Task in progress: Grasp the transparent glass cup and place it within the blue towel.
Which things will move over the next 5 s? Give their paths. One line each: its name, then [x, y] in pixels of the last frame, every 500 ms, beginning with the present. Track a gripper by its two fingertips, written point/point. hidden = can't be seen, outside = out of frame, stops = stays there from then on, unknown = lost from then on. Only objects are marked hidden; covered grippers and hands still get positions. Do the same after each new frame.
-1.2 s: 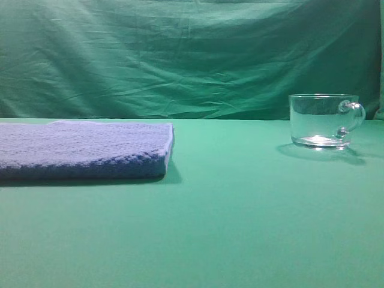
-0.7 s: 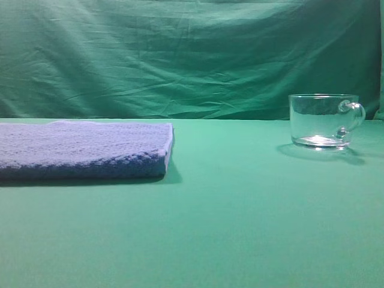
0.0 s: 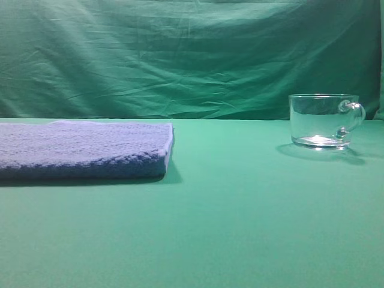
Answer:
transparent glass cup: [325, 121] [325, 121] [325, 121] [325, 121] [325, 121] [325, 121] [321, 121] [308, 113] [237, 74] [107, 59] [38, 110]
black robot gripper: outside outside outside outside outside outside [329, 116]/[367, 115] [330, 121]/[344, 121] [255, 75]/[268, 75] [124, 56]/[137, 58] [51, 113]/[75, 110]

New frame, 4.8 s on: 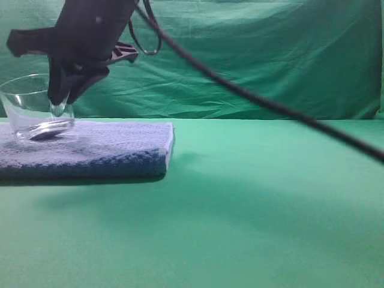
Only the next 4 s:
black robot gripper: [55, 104]/[70, 104] [40, 129]/[87, 122] outside outside outside outside outside outside outside

